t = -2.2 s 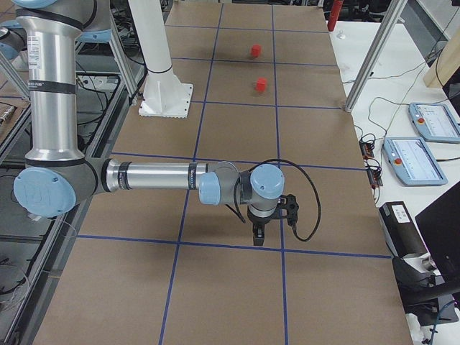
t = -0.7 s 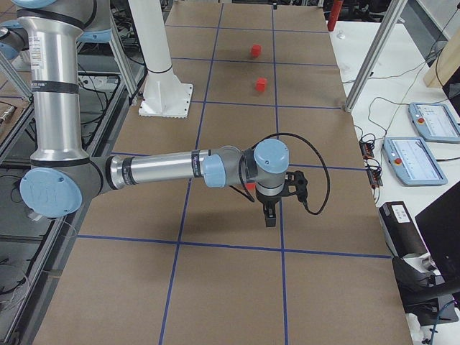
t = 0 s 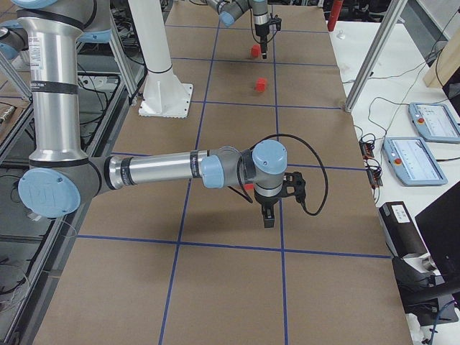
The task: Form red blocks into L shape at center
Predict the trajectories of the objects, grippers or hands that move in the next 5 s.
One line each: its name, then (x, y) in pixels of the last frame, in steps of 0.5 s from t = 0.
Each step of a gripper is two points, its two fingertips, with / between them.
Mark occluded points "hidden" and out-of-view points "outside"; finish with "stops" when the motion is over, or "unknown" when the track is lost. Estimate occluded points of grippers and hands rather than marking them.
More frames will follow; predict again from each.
red block: (261, 85) (261, 85) (261, 85) (261, 86) (262, 86) (265, 90) (269, 94) (270, 97) (269, 98) (267, 99) (266, 101)
robot's left gripper: (265, 51)/(264, 58) (264, 72)/(262, 80) (263, 76)/(261, 85) (259, 80)/(258, 88) (259, 83)/(259, 88) (264, 87)/(264, 92) (268, 93)/(268, 99) (268, 94)/(268, 100) (266, 95)/(267, 101) stops

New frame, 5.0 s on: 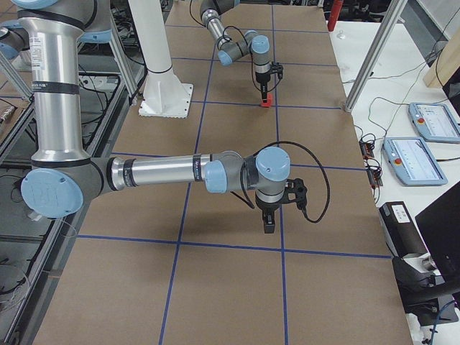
red block: (249, 181) (249, 181) (249, 181) (249, 181) (249, 181) (249, 181) (249, 181) (250, 179) (249, 156) (247, 116) (247, 101)
robot's left gripper: (264, 97)/(264, 102) (264, 96)/(264, 105) (271, 86)/(272, 95) (276, 60)/(277, 68) (277, 43)/(276, 51) (277, 43)/(276, 50) (277, 43)/(276, 50) (276, 43)/(276, 50) (277, 37)/(276, 44) (279, 22)/(277, 29) (281, 13)/(279, 19)
robot's right gripper: (265, 203)/(267, 228) (266, 203)/(268, 228) (269, 207)/(273, 231) (269, 173)/(274, 194) (258, 161)/(265, 178) (248, 164)/(255, 181) (243, 171)/(250, 187) (244, 175)/(248, 187) (252, 159)/(256, 168) (246, 109)/(248, 118) (243, 86)/(244, 93)

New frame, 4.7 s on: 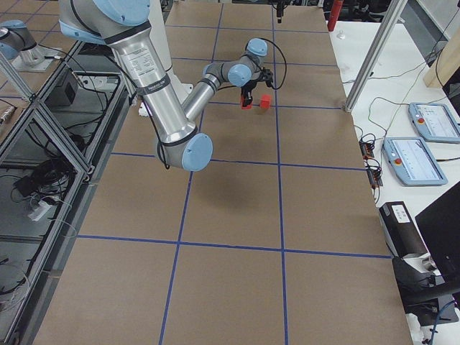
red block: (246, 101) (248, 100) (250, 99) (253, 98) (255, 99) stops
robot's left gripper: (280, 16)/(278, 23) (281, 12)/(279, 18) (280, 13)/(279, 19) (280, 13)/(279, 19) (280, 13)/(278, 19) (280, 13)/(278, 19) (280, 13)/(278, 19) (280, 13)/(279, 19) (280, 14)/(279, 20) (273, 25)/(273, 30) (264, 37)/(262, 43)
robot's right gripper: (242, 97)/(244, 105) (245, 85)/(245, 92) (248, 90)/(248, 97) (251, 94)/(250, 101) (254, 96)/(253, 102) (254, 97)/(254, 103) (255, 97)/(255, 103) (255, 93)/(255, 103) (260, 91)/(260, 102) (267, 93)/(267, 105) (268, 98)/(268, 110)

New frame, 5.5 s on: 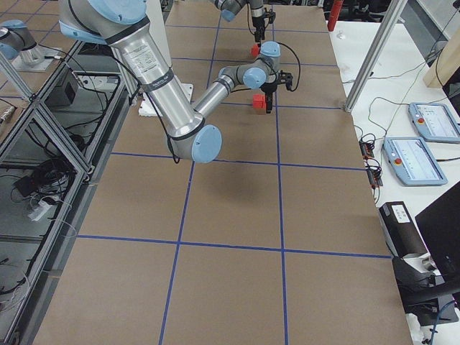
robot's left gripper: (262, 40)/(258, 47) (259, 42)/(256, 49) (258, 45)/(254, 52) (256, 48)/(254, 53) (262, 46)/(260, 51) (269, 48)/(272, 53) (270, 59)/(277, 62) (269, 74)/(278, 76) (268, 82)/(276, 84) (264, 87)/(273, 88) (263, 90)/(272, 90)
robot's right gripper: (268, 100)/(268, 113) (267, 101)/(268, 114) (267, 102)/(268, 115) (267, 101)/(268, 114) (267, 101)/(268, 114) (269, 101)/(270, 114) (268, 106)/(270, 120) (271, 122)/(276, 136) (270, 127)/(275, 141) stops

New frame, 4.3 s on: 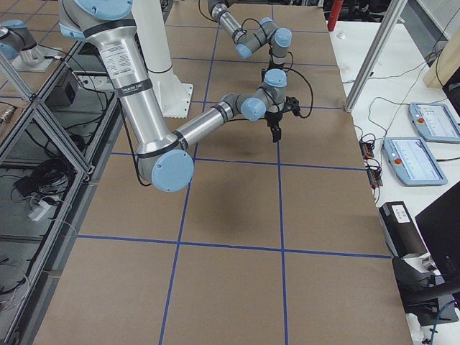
robot's left gripper: (265, 85)/(274, 86) (263, 88)/(272, 89) (262, 91)/(271, 92) (261, 92)/(269, 93) (260, 93)/(269, 94) (258, 91)/(272, 93) (259, 84)/(273, 86) (260, 66)/(274, 71) (264, 43)/(273, 52) (273, 20)/(277, 30) outside/(272, 7)
robot's right gripper: (270, 127)/(275, 141) (270, 127)/(275, 141) (270, 126)/(275, 141) (270, 126)/(275, 140) (270, 126)/(276, 140) (272, 125)/(277, 140) (272, 125)/(277, 140) (273, 125)/(279, 139) (282, 142)/(285, 158) (281, 170)/(284, 189) (268, 195)/(271, 218)

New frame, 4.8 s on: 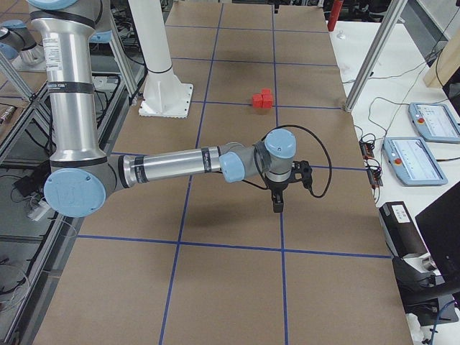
robot's left gripper: (274, 4)/(274, 13) outside outside outside stops
robot's right gripper: (274, 187)/(277, 209) (260, 204)/(260, 228) (252, 205)/(252, 230) (250, 207)/(249, 232) (250, 209)/(247, 235) (251, 208)/(249, 233) (244, 203)/(243, 228) (242, 199)/(241, 224) stops

